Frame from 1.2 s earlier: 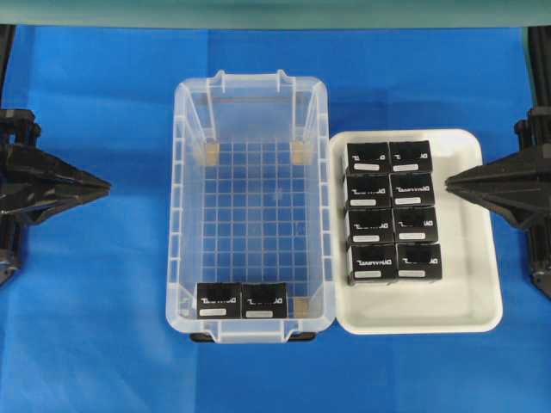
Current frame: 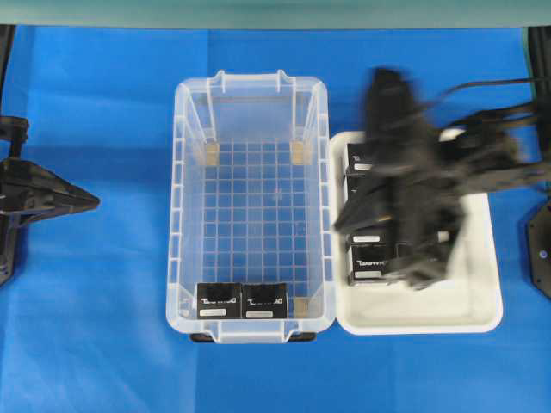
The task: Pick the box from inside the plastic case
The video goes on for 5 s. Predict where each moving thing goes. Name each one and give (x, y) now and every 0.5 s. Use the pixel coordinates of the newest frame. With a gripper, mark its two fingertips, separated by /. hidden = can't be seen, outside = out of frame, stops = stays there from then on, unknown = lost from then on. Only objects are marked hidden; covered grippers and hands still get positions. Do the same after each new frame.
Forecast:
black box with white label: (264, 300) (264, 300) (264, 300) (264, 300) (264, 300) (264, 292) (264, 272) (262, 269) (256, 257) (267, 205) (321, 141)
robot's right gripper: (339, 232)/(339, 232) (285, 255)/(285, 254) (260, 284)/(259, 239) (258, 300)/(260, 248) (264, 323)/(264, 275) (263, 321)/(263, 272) (259, 283)/(262, 235) (263, 297)/(263, 248) (255, 274)/(254, 238) (250, 244)/(248, 206) (333, 147)/(331, 104)

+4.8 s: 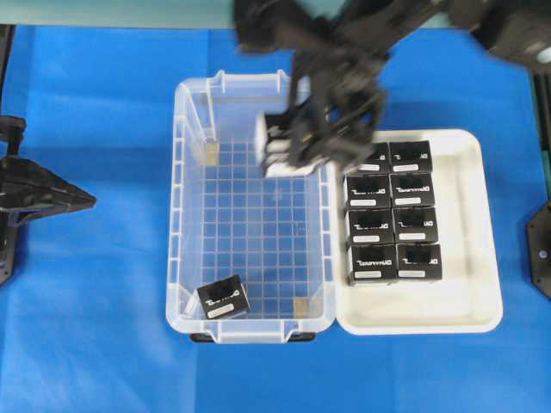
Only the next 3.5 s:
black box with white label: (288, 145) (368, 135) (393, 150) (395, 160) stops
robot's left gripper: (81, 190)/(81, 190) (81, 189)/(81, 189) (76, 189)/(76, 189) (75, 189)/(75, 189) (75, 189)/(75, 189) (74, 188)/(74, 188) (69, 189)/(69, 189) (68, 188)/(68, 188)
robot's right gripper: (284, 171)/(282, 128) (388, 153)/(385, 113) (393, 168)/(391, 131) (393, 182)/(392, 148) (395, 187)/(394, 146) (385, 174)/(386, 119) (391, 140)/(401, 76) (437, 143)/(447, 72)

